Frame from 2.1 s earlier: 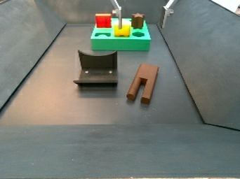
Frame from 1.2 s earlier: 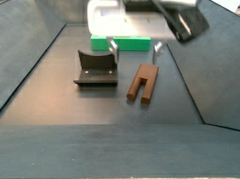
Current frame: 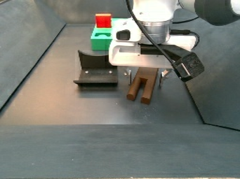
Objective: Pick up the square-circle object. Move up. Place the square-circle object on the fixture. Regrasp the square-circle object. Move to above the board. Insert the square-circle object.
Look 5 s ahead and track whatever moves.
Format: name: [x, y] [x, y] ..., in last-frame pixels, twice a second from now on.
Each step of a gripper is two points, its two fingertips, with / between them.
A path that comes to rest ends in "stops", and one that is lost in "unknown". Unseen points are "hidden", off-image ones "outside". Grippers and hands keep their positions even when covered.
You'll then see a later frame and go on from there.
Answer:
brown two-pronged square-circle peg: [144, 81] [145, 81] [145, 79] [144, 77] [145, 64] [147, 51] [150, 32] [142, 30] [124, 41] [108, 30] [96, 18]
gripper: [131, 83]/[158, 84] [138, 83]/[150, 84] [138, 82]/[150, 83] [137, 79]/[150, 80] [138, 66]/[151, 68] [139, 53]/[153, 54] [142, 35]/[157, 36] [132, 33]/[146, 33] [116, 44]/[129, 44] [100, 31]/[114, 32] [89, 17]/[103, 18]

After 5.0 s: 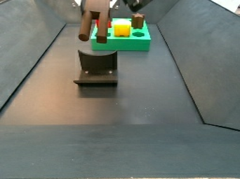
brown two-pronged square-circle peg: [96, 18] [97, 21] [98, 35] [98, 52] [97, 56] stops
gripper: [89, 17]/[103, 18] [89, 16]/[103, 17] [92, 34]/[105, 34] [91, 56]/[103, 56] [91, 58]/[103, 58] [82, 53]/[109, 52] [79, 33]/[108, 32] [88, 28]/[119, 27] [106, 27]/[137, 27] [122, 34]/[149, 37] [124, 34]/[147, 39]

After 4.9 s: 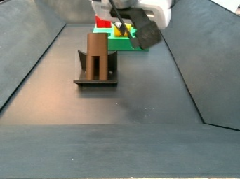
gripper: [124, 34]/[147, 39] [126, 36]/[145, 41] [128, 37]/[141, 42] [130, 38]/[136, 41] [130, 39]/[132, 40] [121, 39]/[120, 40] [112, 40]/[110, 40] [105, 40]/[102, 40] [100, 40]/[95, 40] stops

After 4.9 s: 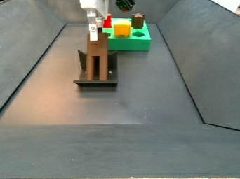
brown two-pronged square-circle peg: [97, 55] [97, 55] [97, 55] [97, 55] [97, 53] [97, 50] [104, 31] [106, 13] [116, 2] hidden hidden
gripper: [99, 40]/[95, 40] [99, 40]/[95, 40] [99, 40]/[95, 40] [99, 40]/[95, 40] [99, 40]/[95, 40] [98, 39]/[96, 38] [103, 18]/[102, 16] outside outside outside outside

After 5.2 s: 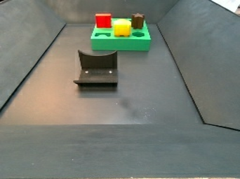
brown two-pronged square-circle peg: hidden hidden hidden [126, 0] [127, 0] [129, 1] [132, 2] [136, 3] [138, 4] [139, 5] [140, 6]

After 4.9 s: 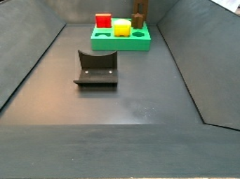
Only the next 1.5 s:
brown two-pronged square-circle peg: [141, 5] [139, 8] [139, 12] [140, 14]
gripper: outside outside outside/[139, 1] [138, 5]/[139, 8]

